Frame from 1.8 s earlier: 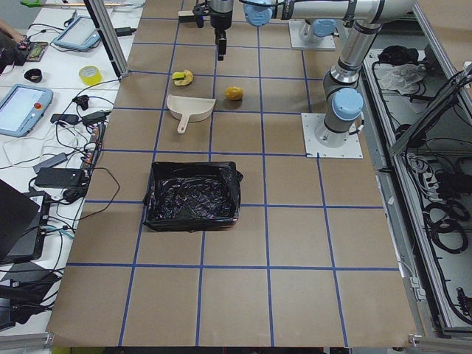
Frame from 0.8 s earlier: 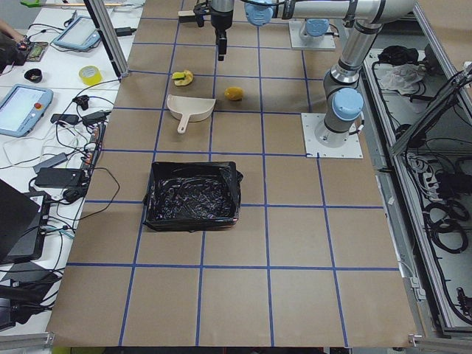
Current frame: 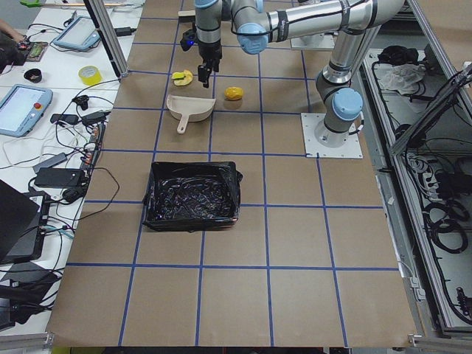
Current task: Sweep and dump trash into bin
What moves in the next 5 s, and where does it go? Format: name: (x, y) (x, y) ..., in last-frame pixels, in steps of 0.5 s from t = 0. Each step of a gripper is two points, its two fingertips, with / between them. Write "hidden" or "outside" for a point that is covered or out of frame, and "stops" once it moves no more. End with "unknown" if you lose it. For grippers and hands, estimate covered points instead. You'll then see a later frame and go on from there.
hand brush with black bristles: (197, 15) (197, 15) (197, 15) (196, 14) (194, 13) (192, 22) (192, 41) (191, 60) (194, 64) (198, 62) (203, 61)
robot's left gripper: (207, 87)/(216, 72) (190, 105)/(207, 95) (178, 111)/(198, 106) (171, 115)/(192, 115) (170, 120)/(190, 121) (173, 125)/(191, 125) (178, 124)/(190, 124) (182, 123)/(189, 123) (182, 120)/(189, 120) (181, 119)/(189, 119) (180, 123)/(188, 124)
robot's right gripper: (211, 17)/(208, 9) (215, 17)/(213, 10) (215, 15)/(213, 10) (214, 14)/(213, 11) (213, 10)/(212, 8) (211, 26)/(211, 23) (209, 49)/(209, 45) (211, 68)/(211, 64) (212, 91)/(213, 87) (215, 86)/(215, 83) (220, 65)/(221, 61)

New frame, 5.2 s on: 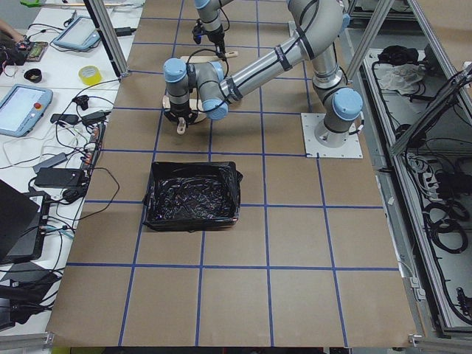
beige dustpan: (186, 111) (204, 114) (217, 116) (217, 115) (216, 115) (213, 114) (207, 116) (201, 118) (195, 123) (191, 138) (195, 165)
hand brush with black bristles: (204, 60) (236, 69) (254, 76) (240, 81) (234, 82) (231, 80) (223, 66) (212, 46) (203, 27) (201, 14) (203, 14)
orange-yellow toy potato: hidden hidden (233, 95) (230, 98) (228, 102) (225, 107) (221, 110) (217, 111) (213, 113) hidden hidden
yellow sponge piece: hidden hidden hidden hidden hidden hidden hidden hidden (191, 119) (188, 133) (191, 163)
curved toy croissant: hidden hidden hidden hidden hidden hidden hidden hidden (189, 123) (188, 140) (192, 170)
robot's left gripper: (181, 127)/(188, 127) (199, 130)/(206, 130) (211, 130)/(218, 130) (211, 130)/(218, 130) (210, 129)/(217, 130) (206, 129)/(214, 129) (204, 130)/(211, 131) (199, 132)/(206, 132) (198, 145)/(206, 143) (202, 165)/(211, 162) (211, 195)/(220, 191)
robot's right gripper: (231, 60)/(231, 56) (267, 63)/(268, 59) (278, 79)/(280, 75) (265, 94)/(266, 90) (254, 103)/(255, 100) (253, 103)/(253, 100) (247, 89)/(247, 86) (235, 54)/(235, 50) (222, 27)/(223, 24) (220, 15)/(220, 12) (222, 14)/(222, 12)

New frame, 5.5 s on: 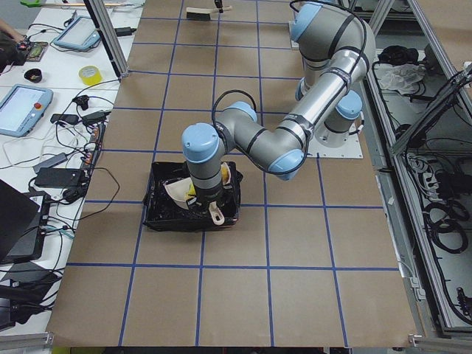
beige dustpan: (198, 190) (195, 195) (191, 200) (189, 201) (189, 184) (189, 167) (187, 146) (183, 123) (179, 104) (180, 105) (181, 107)
orange-yellow toy potato: (218, 173) (214, 176) (210, 178) stops
yellow sponge piece: (194, 190) (198, 191) (203, 193) (206, 195) stops
robot's left gripper: (209, 213)/(219, 209) (200, 221)/(211, 218) (186, 213)/(197, 212) (178, 210)/(189, 210) (176, 207)/(187, 207) (172, 182)/(182, 184) (167, 148)/(177, 150) (170, 126)/(179, 127) (173, 120)/(181, 122) stops
robot's right gripper: (222, 15)/(222, 13) (222, 16)/(222, 14) (223, 17)/(223, 14) (223, 17)/(223, 14) (220, 17)/(221, 10) (216, 6)/outside outside outside outside stops

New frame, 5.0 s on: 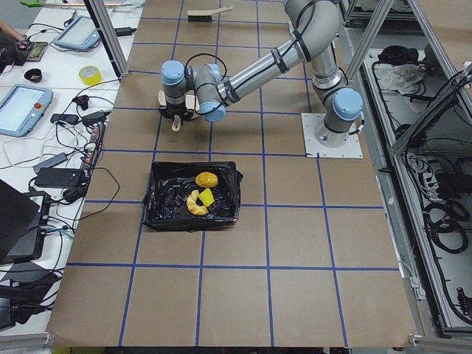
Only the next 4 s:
robot's left gripper: (175, 122)/(182, 123) (177, 123)/(185, 124) (173, 115)/(189, 116) (176, 83)/(193, 82) (184, 58)/(200, 52) (197, 53)/(209, 41) (217, 54)/(223, 39) (233, 53)/(234, 37) (234, 54)/(235, 38)

